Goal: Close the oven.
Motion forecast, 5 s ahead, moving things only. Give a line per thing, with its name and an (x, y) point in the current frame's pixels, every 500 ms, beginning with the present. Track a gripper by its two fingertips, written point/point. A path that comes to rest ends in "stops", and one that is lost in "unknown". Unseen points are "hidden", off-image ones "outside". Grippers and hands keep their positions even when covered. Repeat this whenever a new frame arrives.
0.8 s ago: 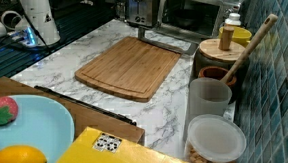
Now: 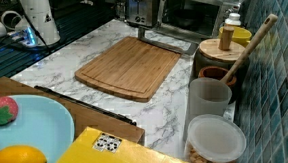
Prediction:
glass toaster oven door: (174, 36) (174, 36) (174, 36) (174, 36) (174, 36) (174, 36) (174, 36) (174, 35) (176, 33) (177, 30) (179, 27)
robot gripper: outside outside (159, 30)/(163, 28) (159, 33)/(163, 31) (159, 38)/(162, 37) (158, 44)/(162, 42) (160, 46)/(164, 44) (163, 45)/(166, 44) (165, 38)/(168, 37) (168, 31)/(171, 31) (171, 24)/(174, 24)

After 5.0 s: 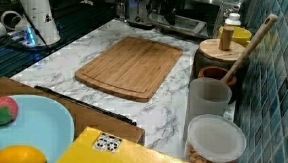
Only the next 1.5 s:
glass toaster oven door: (179, 27) (182, 22) (185, 19) (188, 16)
robot gripper: (171, 24)/(174, 24) (177, 14)/(180, 13) (181, 7)/(184, 7) outside

